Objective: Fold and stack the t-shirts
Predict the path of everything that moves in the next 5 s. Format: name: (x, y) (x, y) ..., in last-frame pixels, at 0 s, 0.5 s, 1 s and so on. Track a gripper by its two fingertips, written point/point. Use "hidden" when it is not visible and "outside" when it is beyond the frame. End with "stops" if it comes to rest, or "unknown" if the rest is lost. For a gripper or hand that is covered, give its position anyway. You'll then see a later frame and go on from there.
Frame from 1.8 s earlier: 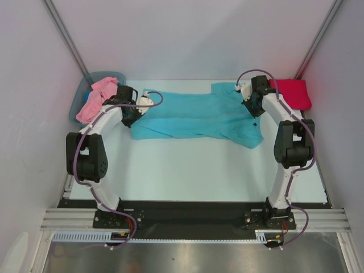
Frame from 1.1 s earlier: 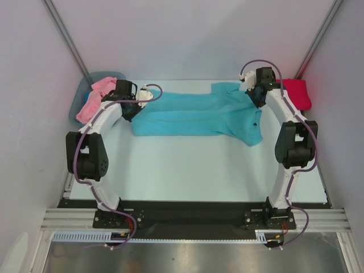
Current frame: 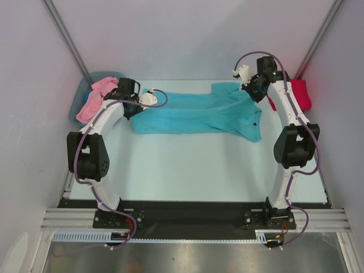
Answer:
turquoise t-shirt: (200, 113) (199, 114) (199, 117) (198, 121) (197, 124) (197, 127) (199, 128) (199, 126) (200, 123) stops
robot's left gripper: (131, 114)/(131, 114) (134, 132)/(134, 132) (137, 144)/(137, 144) (139, 161)/(139, 161) (135, 166)/(135, 166) (133, 167)/(133, 167) (132, 165)/(132, 165) (133, 153)/(133, 153) (133, 149)/(133, 149) (133, 143)/(133, 143) (134, 139)/(134, 139)
robot's right gripper: (253, 99)/(253, 99) (248, 124)/(248, 124) (237, 150)/(237, 150) (238, 167)/(238, 167) (248, 170)/(248, 170) (259, 168)/(259, 168) (268, 168)/(268, 168) (265, 148)/(265, 148) (266, 137)/(266, 137) (267, 128)/(267, 128) (267, 124)/(267, 124)

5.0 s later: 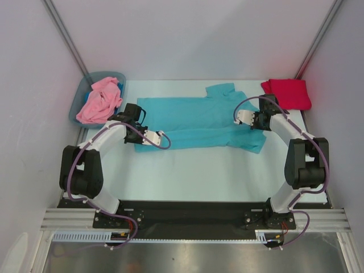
robot's left gripper: (134, 139)/(134, 139) (135, 137)/(135, 137) (135, 136)/(135, 136) (133, 124)/(130, 141) (128, 113)/(129, 131) (136, 127)/(135, 145) (142, 131)/(140, 148) (142, 134)/(141, 151) (142, 134)/(140, 150) stops
robot's right gripper: (267, 124)/(267, 124) (265, 124)/(265, 124) (264, 122)/(264, 122) (261, 125)/(263, 115) (261, 122)/(265, 113) (256, 133)/(256, 133) (251, 143)/(251, 143) (252, 146)/(252, 146) (252, 151)/(252, 151) (255, 151)/(255, 151) (262, 151)/(262, 151)

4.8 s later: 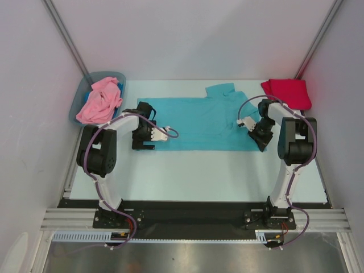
robot's left gripper: (140, 133)/(138, 149) (139, 132)/(138, 149) (138, 129)/(138, 145) (142, 126)/(143, 143) (138, 126)/(140, 143) (132, 132)/(132, 149) (130, 107)/(135, 123) (140, 111)/(145, 127) (142, 118)/(145, 134) (142, 120)/(144, 136) (143, 123)/(145, 139)
robot's right gripper: (262, 151)/(262, 151) (252, 139)/(253, 136) (235, 120)/(236, 118) (227, 117)/(228, 115) (229, 119)/(231, 116) (231, 118)/(233, 115) (231, 117)/(233, 115) (233, 115)/(235, 113) (234, 118)/(236, 115) (234, 119)/(236, 116) (231, 125)/(233, 121)

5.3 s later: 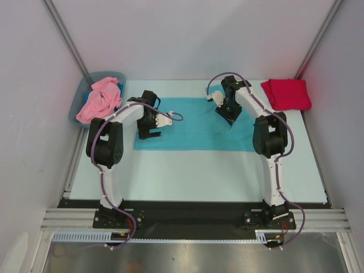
robot's left gripper: (143, 123)/(145, 139) (143, 123)/(145, 139) (143, 125)/(145, 140) (144, 130)/(144, 136) (144, 133)/(144, 133) (144, 129)/(144, 129) (143, 128)/(143, 128) (140, 122)/(140, 122) stops
robot's right gripper: (230, 125)/(233, 121) (231, 124)/(234, 121) (231, 124)/(233, 122) (232, 124)/(232, 124) (232, 124)/(232, 124) (232, 124)/(232, 124) (232, 123)/(232, 123) (232, 123)/(232, 123) (232, 123)/(232, 123) (234, 117)/(234, 117) (234, 117)/(236, 115)

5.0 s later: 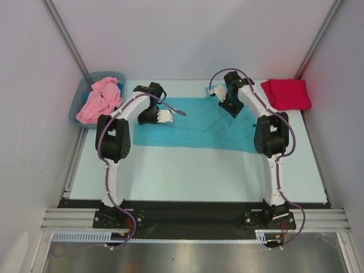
robot's right gripper: (234, 117)/(235, 116) (231, 127)/(233, 125) (233, 128)/(235, 125) (236, 126)/(238, 123) (239, 124)/(239, 124) (240, 116)/(243, 114) (251, 110)/(255, 110) (247, 120)/(250, 121) (247, 120)/(251, 121) stops

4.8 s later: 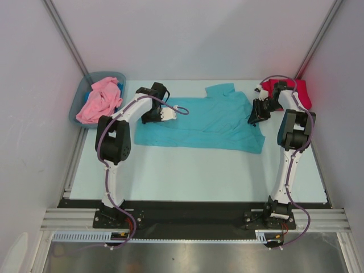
robot's left gripper: (144, 123)/(144, 123) (144, 123)/(144, 123) (143, 128)/(143, 128) (140, 126)/(140, 126) (139, 123)/(139, 123) (139, 122)/(139, 122) (140, 120)/(140, 120) (139, 116)/(140, 126) (137, 111)/(138, 128) (137, 101)/(139, 119) (143, 110)/(144, 127)
robot's right gripper: (248, 122)/(251, 123) (249, 123)/(249, 123) (250, 120)/(250, 120) (256, 117)/(256, 117) (257, 117)/(257, 117) (258, 112)/(258, 112) (258, 112)/(258, 112) (255, 111)/(255, 111) (252, 113)/(256, 113) (255, 128)/(255, 128) (259, 137)/(260, 137)

